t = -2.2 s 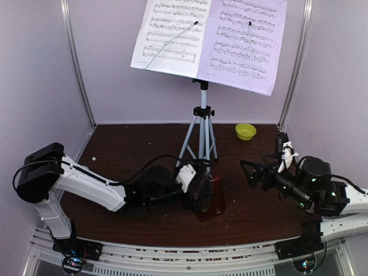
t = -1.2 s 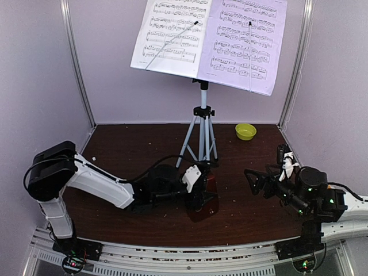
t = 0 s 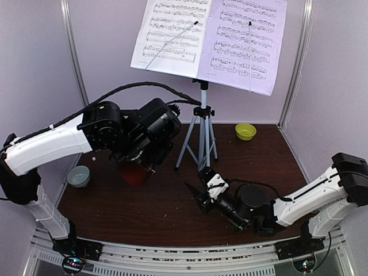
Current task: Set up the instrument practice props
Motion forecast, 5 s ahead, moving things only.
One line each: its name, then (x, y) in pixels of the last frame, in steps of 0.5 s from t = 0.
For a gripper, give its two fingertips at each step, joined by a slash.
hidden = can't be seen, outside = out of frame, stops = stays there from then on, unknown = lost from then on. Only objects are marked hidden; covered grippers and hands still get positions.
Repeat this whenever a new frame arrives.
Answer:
red-brown metronome: (144, 160) (142, 162) (141, 162) (143, 162) (144, 163) (146, 163) (148, 165) (152, 166) (157, 170) (166, 175) (183, 185)
clear plastic metronome cover: (140, 146) (138, 148) (138, 147) (139, 148) (141, 148) (142, 149) (142, 152) (142, 156) hidden hidden hidden
left gripper: (160, 163)/(147, 153) (158, 164)/(145, 154) (158, 164)/(145, 154) (159, 165)/(146, 154) (161, 166)/(148, 155) (163, 166)/(149, 155) (164, 167)/(151, 157) (167, 169)/(153, 159) (172, 172)/(159, 162) (181, 177)/(169, 167) (198, 184)/(186, 174)
right gripper: (185, 183)/(205, 214) (159, 188)/(177, 217) (152, 187)/(166, 217) (151, 181)/(161, 214) (150, 176)/(159, 210) (152, 175)/(163, 208) (158, 176)/(172, 208) (161, 177)/(179, 209) (168, 182)/(189, 210) (180, 184)/(202, 208) (205, 177)/(222, 200)

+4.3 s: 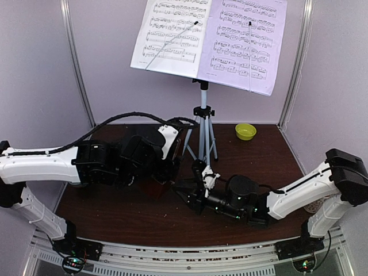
red-brown metronome: (160, 172) (178, 182) (195, 192) (200, 196) stops
clear plastic metronome cover: hidden hidden hidden hidden (193, 189) (193, 189) (193, 189) (193, 189) (192, 189) (189, 189) (169, 186)
left gripper: (175, 175)/(163, 165) (193, 181)/(180, 171) (210, 188)/(198, 178) (220, 190)/(203, 179) (208, 191)/(197, 178) (200, 186)/(193, 178) (200, 183)/(193, 177) (199, 182)/(194, 177) (198, 182)/(193, 177) (195, 182)/(190, 176) (175, 175)/(170, 170)
right gripper: (172, 186)/(195, 210) (197, 180)/(216, 203) (221, 173)/(236, 195) (225, 169)/(239, 190) (218, 168)/(233, 188) (208, 166)/(224, 185) (201, 166)/(215, 184) (199, 169)/(213, 186) stops

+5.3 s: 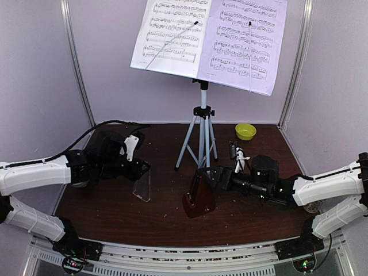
clear plastic metronome cover: (143, 185) (118, 183) (94, 182) (98, 182) (100, 182) hidden hidden hidden hidden (100, 182) (100, 182)
left gripper: (150, 167)/(146, 164) (145, 171)/(141, 168) (140, 174)/(137, 172) (152, 178)/(150, 176) (161, 180)/(160, 178) (180, 186)/(179, 183) (190, 176)/(189, 174) (192, 179)/(191, 176) (193, 178)/(192, 176) (197, 179)/(196, 176) (197, 181)/(196, 178)
right gripper: (198, 170)/(213, 187) (198, 170)/(213, 187) (198, 170)/(213, 187) (200, 171)/(214, 189) (200, 174)/(214, 192) (199, 181)/(215, 200) stops

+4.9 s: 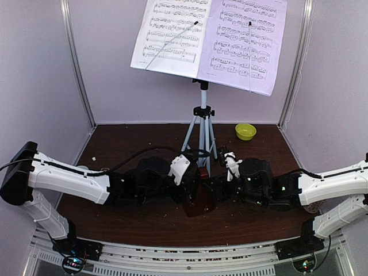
left gripper: (199, 180)/(198, 178) (183, 184)/(182, 182) (191, 189)/(190, 186) (186, 177)/(185, 174) (181, 164)/(180, 162) (166, 152)/(165, 150) (161, 151)/(160, 148) (165, 160)/(164, 158) (174, 175)/(173, 172) (178, 180)/(177, 178) (183, 186)/(181, 183)
right gripper: (200, 181)/(216, 201) (201, 182)/(217, 202) (202, 183)/(218, 202) (204, 181)/(219, 200) (205, 180)/(219, 199) (207, 179)/(222, 197) (211, 176)/(225, 195) (213, 189)/(222, 202) (214, 201)/(220, 210) (212, 200)/(218, 207) (211, 198)/(216, 205)

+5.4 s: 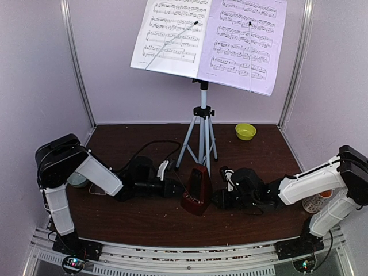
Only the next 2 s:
left gripper: (186, 190)/(185, 187) (181, 190)/(180, 187) (167, 170)/(165, 168) (147, 160)/(146, 158) (129, 157)/(127, 154)
right gripper: (210, 197)/(215, 204) (214, 187)/(222, 195) (229, 169)/(239, 182) (243, 163)/(253, 179) (254, 162)/(265, 181)

